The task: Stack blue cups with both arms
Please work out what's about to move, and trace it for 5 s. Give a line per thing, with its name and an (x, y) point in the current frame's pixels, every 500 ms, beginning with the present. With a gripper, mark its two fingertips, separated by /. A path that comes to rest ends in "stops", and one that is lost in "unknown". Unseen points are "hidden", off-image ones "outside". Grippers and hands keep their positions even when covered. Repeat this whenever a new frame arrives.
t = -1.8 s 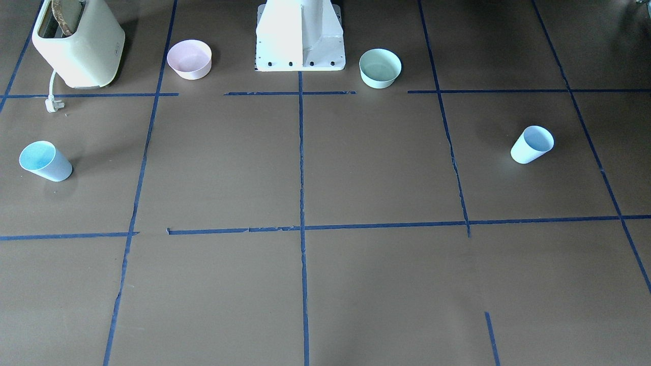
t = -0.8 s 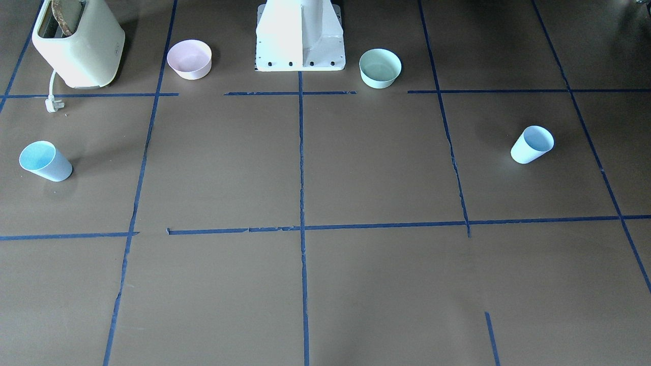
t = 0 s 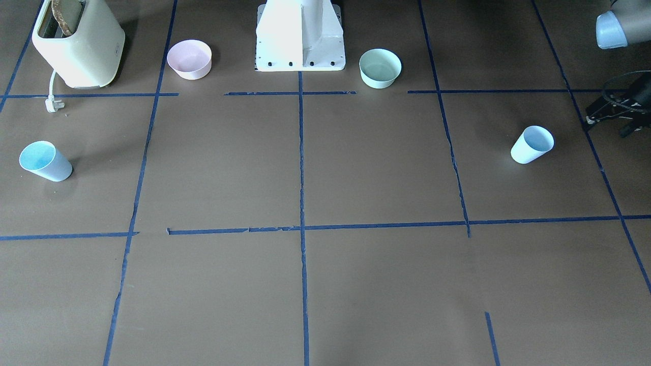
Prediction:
pale blue cup: (532, 144) (532, 144) (530, 145) (522, 145) (494, 148) (419, 152) (314, 146) (306, 147) stops
robot's left gripper: (620, 135)/(585, 130) (577, 139)/(545, 137) (562, 141)/(535, 140) (536, 146)/(535, 146) (513, 152)/(512, 152) (422, 151)/(421, 151) (327, 146)/(325, 146) (316, 148)/(311, 148) (338, 144)/(305, 146) (422, 131)/(384, 126) (580, 132)/(538, 122)

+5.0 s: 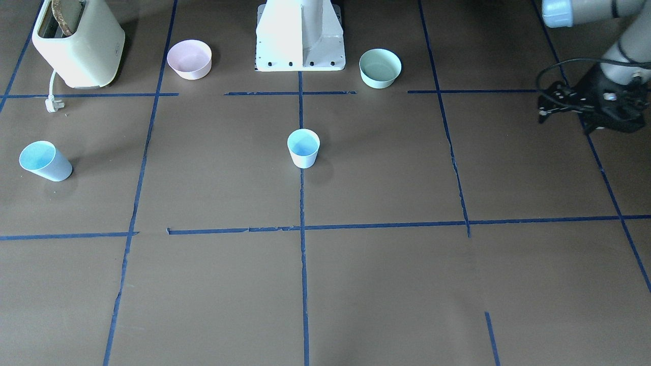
blue cup: (46, 161) (46, 161) (46, 161) (46, 161) (46, 161) (60, 163) (78, 165) (98, 167) (198, 150) (273, 133) (295, 137)
robot's left gripper: (585, 132)/(543, 121) outside outside stops
robot's right gripper: outside outside outside (28, 152)/outside (38, 161)/(0, 165) (41, 170)/(18, 172) (40, 167)/(39, 167) (86, 171)/(85, 171) (189, 152)/(188, 152) (263, 131)/(262, 130) (287, 125)/(286, 125)

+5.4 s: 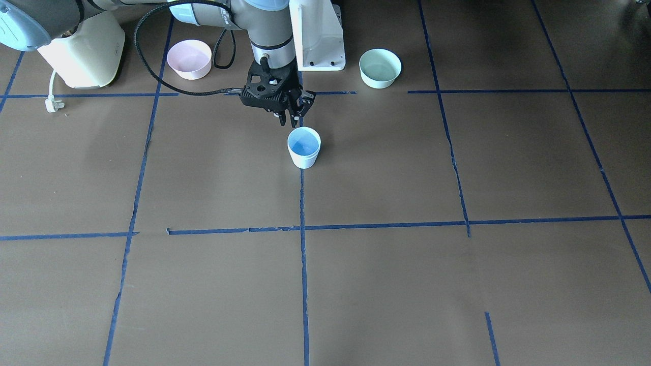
robot's right gripper: (294, 124)/(284, 123) (280, 137)/(244, 133) (167, 167)/(124, 169) (10, 149)/outside outside outside outside stops

